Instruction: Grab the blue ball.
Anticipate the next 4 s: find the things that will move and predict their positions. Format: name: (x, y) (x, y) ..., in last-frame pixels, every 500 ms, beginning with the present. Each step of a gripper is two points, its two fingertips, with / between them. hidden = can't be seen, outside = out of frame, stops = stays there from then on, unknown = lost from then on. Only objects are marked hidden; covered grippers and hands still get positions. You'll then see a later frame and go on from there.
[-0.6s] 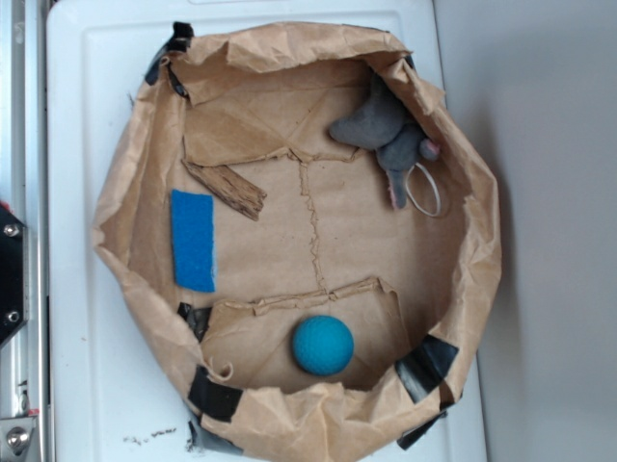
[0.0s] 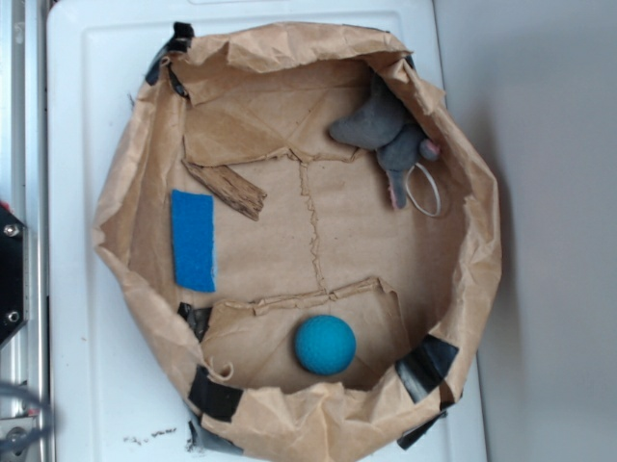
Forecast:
black robot gripper: outside outside outside (335, 284)/(366, 188) (324, 309)/(354, 204) (318, 302)/(352, 203) (340, 303)/(369, 206) (333, 338)/(360, 240) (326, 373)/(351, 274)

